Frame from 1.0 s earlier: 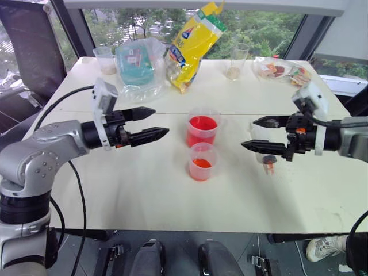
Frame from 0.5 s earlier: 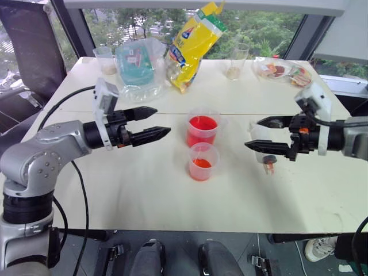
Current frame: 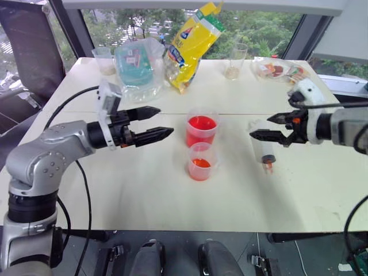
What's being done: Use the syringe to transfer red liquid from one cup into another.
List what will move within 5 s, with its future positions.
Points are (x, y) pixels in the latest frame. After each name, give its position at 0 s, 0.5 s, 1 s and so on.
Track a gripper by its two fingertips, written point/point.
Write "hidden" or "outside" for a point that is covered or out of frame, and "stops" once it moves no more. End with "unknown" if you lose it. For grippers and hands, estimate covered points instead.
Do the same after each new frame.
clear plastic syringe: (263, 144) (263, 144) (248, 126) (231, 103) (213, 81) (205, 97) (200, 108) (200, 108) (201, 108) (202, 106) (202, 103)
left gripper: (161, 110)/(174, 129) (166, 110)/(179, 130) (166, 107)/(180, 126) (167, 100)/(180, 120) (167, 93)/(180, 113) (183, 82)/(195, 101) (199, 76)/(210, 94) (206, 78)/(214, 89) (205, 79)/(210, 82) (206, 75)/(211, 79) (203, 70)/(210, 77)
right gripper: (266, 120)/(249, 134) (269, 126)/(250, 137) (254, 112)/(235, 119) (237, 90)/(218, 95) (220, 69)/(201, 71) (212, 86)/(194, 90) (205, 96)/(189, 103) stops

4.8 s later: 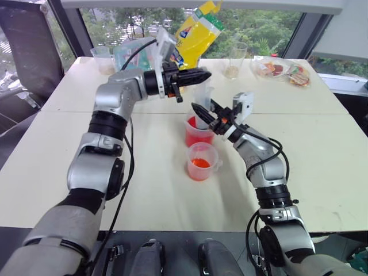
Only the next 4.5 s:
clear plastic syringe: (202, 105) (200, 101) (207, 87) (209, 104) (207, 119) (208, 122) (205, 124) (203, 125) (203, 124) (230, 86)
left gripper: (206, 71)/(212, 75) (198, 67)/(208, 80) (179, 70)/(191, 86) (176, 67)/(188, 83) (192, 68)/(203, 86) (210, 79)/(214, 83) (208, 81)/(212, 85) (206, 85)/(210, 89) (192, 78)/(201, 96) (175, 93)/(185, 113)
right gripper: (209, 98)/(191, 103) (206, 96)/(189, 101) (213, 82)/(195, 87) (216, 99)/(196, 106) (213, 112)/(194, 119) (214, 116)/(194, 123) (211, 116)/(191, 124) (210, 113)/(190, 121) (209, 111)/(189, 118) (237, 76)/(217, 79)

